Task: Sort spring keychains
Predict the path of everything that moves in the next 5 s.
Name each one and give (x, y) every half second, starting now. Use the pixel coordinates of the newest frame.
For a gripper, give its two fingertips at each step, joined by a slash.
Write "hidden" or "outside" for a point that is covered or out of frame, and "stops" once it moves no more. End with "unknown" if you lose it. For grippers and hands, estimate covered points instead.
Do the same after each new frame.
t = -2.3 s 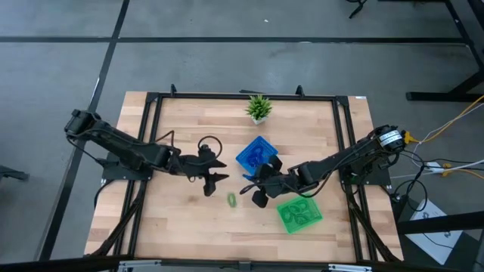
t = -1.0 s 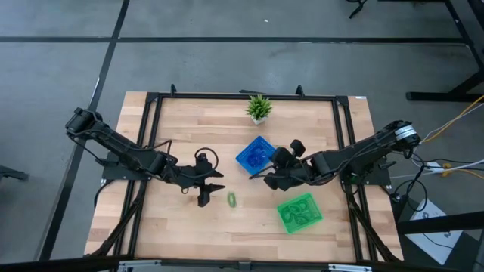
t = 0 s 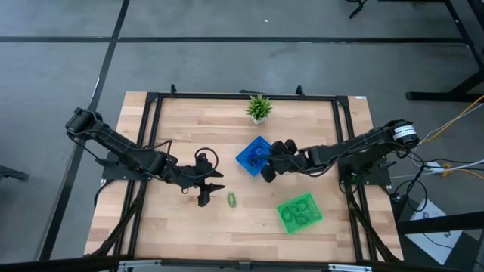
green spring keychain: (232, 199) (232, 199) (232, 199) (232, 199) (232, 199) (232, 199) (232, 199) (232, 199) (233, 199) (233, 194) (232, 187)
robot's left gripper: (224, 177)/(225, 186) (224, 176)/(225, 185) (224, 176)/(225, 185) (224, 176)/(225, 185) (224, 178)/(224, 187) (222, 188)/(221, 198) (223, 193)/(221, 203) (230, 188)/(230, 197) (233, 188)/(233, 197) (232, 186)/(232, 190) (231, 189)/(231, 189)
robot's right gripper: (264, 157)/(265, 156) (262, 159)/(264, 157) (260, 159)/(265, 154) (250, 160)/(257, 151) (247, 179)/(250, 169) (248, 192)/(250, 182) (247, 198)/(249, 188) stops

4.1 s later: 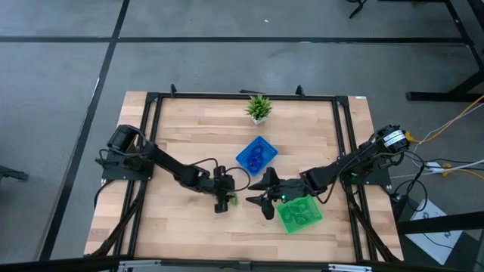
green spring keychain: (234, 199) (233, 193) (232, 186) (231, 179) (240, 179) (242, 180) (242, 178) (247, 184) (252, 189) (274, 199) (293, 209)
robot's left gripper: (233, 187)/(234, 196) (232, 187)/(232, 189) (231, 188)/(231, 188) (233, 175)/(233, 176) (238, 174)/(238, 175) (240, 176)/(240, 176) (241, 174)/(241, 176) (238, 171)/(240, 181) (234, 179)/(234, 191) (224, 175)/(223, 187) (209, 172)/(207, 183)
robot's right gripper: (246, 199)/(248, 189) (246, 199)/(248, 189) (246, 199)/(248, 189) (246, 198)/(248, 188) (243, 188)/(247, 179) (243, 183)/(245, 176) (244, 181)/(244, 180) (243, 184)/(244, 184) (253, 191)/(253, 190) (273, 199)/(274, 198) (296, 215)/(296, 214)

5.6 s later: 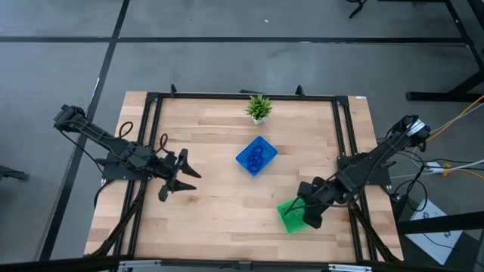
robot's left gripper: (201, 178)/(197, 188) (201, 179)/(197, 189) (201, 179)/(197, 189) (195, 193)/(188, 202) (193, 194)/(185, 204) (194, 194)/(186, 203) (194, 193)/(187, 202) (195, 192)/(187, 201) (193, 193)/(185, 202) (195, 181)/(189, 190) (193, 170)/(188, 180)
robot's right gripper: (305, 209)/(305, 208) (305, 212)/(307, 208) (301, 213)/(304, 207) (285, 206)/(285, 199) (300, 200)/(297, 193) (301, 185)/(298, 178) (302, 176)/(301, 169) (302, 170)/(301, 163) stops

